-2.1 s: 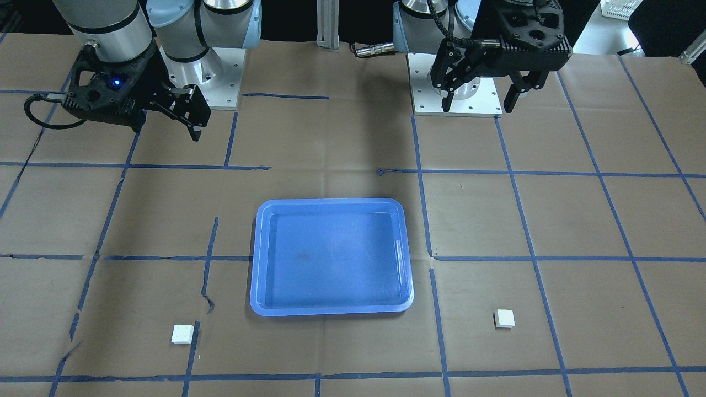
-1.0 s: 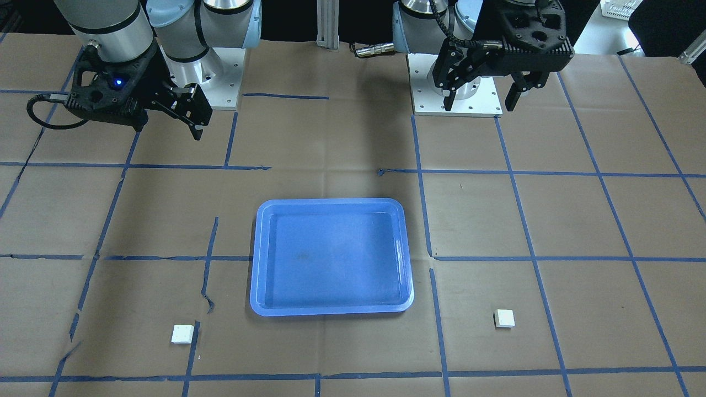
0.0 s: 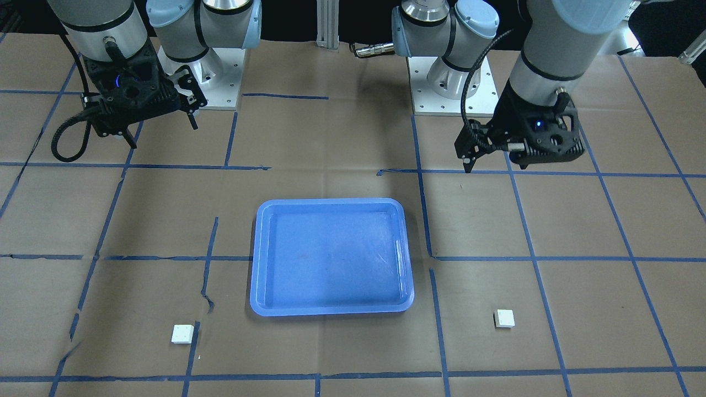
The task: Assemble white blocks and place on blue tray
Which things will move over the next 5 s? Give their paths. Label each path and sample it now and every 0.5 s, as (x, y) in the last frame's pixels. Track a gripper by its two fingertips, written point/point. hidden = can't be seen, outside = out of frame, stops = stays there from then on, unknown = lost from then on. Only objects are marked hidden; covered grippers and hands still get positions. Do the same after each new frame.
robot's left gripper: (517, 178)/(468, 181) (537, 245)/(492, 245) (544, 297)/(500, 296) (538, 319)/(495, 319) (528, 323)/(488, 323) (518, 326)/(491, 325) (507, 322)/(491, 322) (446, 301)/(429, 297) (368, 264)/(356, 253) (337, 259)/(334, 245) (337, 256)/(337, 242)
robot's right gripper: (192, 128)/(138, 148) (186, 154)/(140, 187) (171, 191)/(136, 236) (150, 234)/(122, 287) (132, 270)/(117, 325) (154, 293)/(148, 344) (163, 305)/(158, 353) (172, 313)/(164, 360) (180, 312)/(172, 357) (181, 314)/(174, 354) (181, 322)/(177, 348)

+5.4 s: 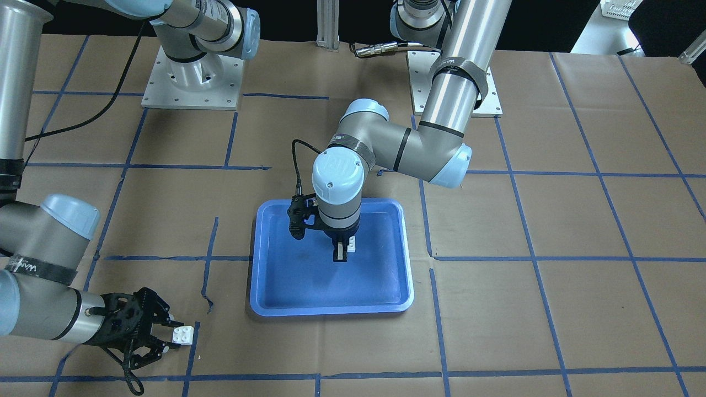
white block: (182, 334) (176, 320) (170, 307) (172, 293) (206, 282) (240, 271) (270, 263) (298, 255) (320, 251) (326, 252) (328, 252)
robot's left gripper: (340, 252)/(340, 238) (338, 259)/(339, 236) (339, 262)/(339, 227) (349, 224)/(348, 187) (385, 163)/(375, 124) (447, 128)/(418, 93) (522, 113)/(471, 89) (523, 107)/(467, 100) (512, 100)/(458, 98) stops
robot's right gripper: (180, 327)/(177, 344) (168, 332)/(163, 351) (156, 308)/(150, 328) (166, 282)/(161, 301) (187, 262)/(183, 280) (236, 259)/(232, 276) (288, 251)/(285, 267) (310, 241)/(308, 255) (318, 245)/(316, 259) (323, 246)/(321, 260) (329, 243)/(327, 256)

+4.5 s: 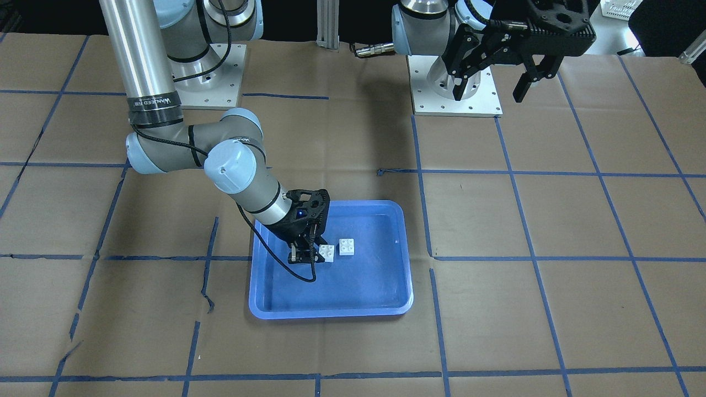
robot's right gripper: (324, 246)/(322, 259) (329, 243)/(327, 256) (329, 243)/(327, 256) (330, 242)/(328, 256) (330, 242)/(327, 255) (329, 242)/(328, 255) (330, 241)/(328, 254) (330, 240)/(328, 254) (331, 240)/(329, 253) (331, 236)/(327, 257) (331, 228)/(324, 262)

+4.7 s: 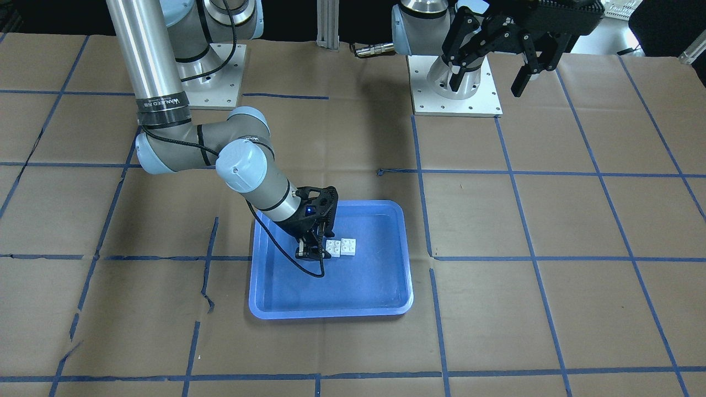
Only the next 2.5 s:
robot's right gripper: (331, 233)/(327, 259) (330, 228)/(323, 263) (322, 217)/(312, 255) (290, 207)/(262, 243) (235, 173)/(184, 191) (192, 139)/(134, 138)

